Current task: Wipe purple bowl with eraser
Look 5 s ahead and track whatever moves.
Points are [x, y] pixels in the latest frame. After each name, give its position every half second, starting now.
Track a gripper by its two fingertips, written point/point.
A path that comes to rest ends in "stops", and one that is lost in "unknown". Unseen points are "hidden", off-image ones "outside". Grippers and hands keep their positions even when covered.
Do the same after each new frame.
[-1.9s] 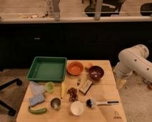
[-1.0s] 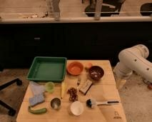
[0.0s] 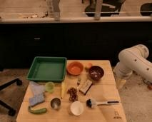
robot's right gripper: [118, 88]/[114, 71] [118, 88]/[114, 71] [118, 88]/[114, 71] [118, 88]/[114, 71] [118, 88]/[114, 71] [118, 88]/[114, 71] [120, 89]/[113, 72] [120, 91]/[107, 75] [111, 92]/[97, 78] [104, 92]/[90, 81] [101, 92]/[88, 81]

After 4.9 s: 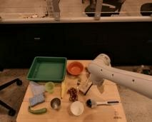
whiteboard eraser: [86, 87] [86, 87] [86, 87] [86, 87] [86, 87] [86, 87] [86, 87] [87, 87] [88, 86] [89, 85] [89, 84]
robot's right gripper: [102, 92]/[88, 81] [100, 92]/[86, 81] [96, 93]/[83, 83] [94, 94]/[80, 85] [92, 93]/[79, 84] [92, 92]/[80, 84] [92, 92]/[81, 85] [88, 89]/[85, 87] [88, 87]/[87, 86] [88, 86]/[88, 85] [89, 84]/[88, 84]

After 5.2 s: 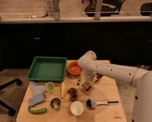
whiteboard eraser: [89, 83] [90, 80] [91, 76] [93, 72] [94, 68] [97, 69] [97, 72] [93, 73] [92, 71] [94, 70] [98, 70]
robot's right gripper: [89, 84]/[89, 83] [90, 81]/[89, 81] [89, 76]/[88, 76] [90, 72]/[89, 72] [94, 69]/[93, 69] [97, 70]/[96, 69] [98, 73]/[97, 72] [93, 74]/[93, 73] [91, 72]/[91, 71] [96, 70]/[96, 69] [98, 71]/[97, 71]

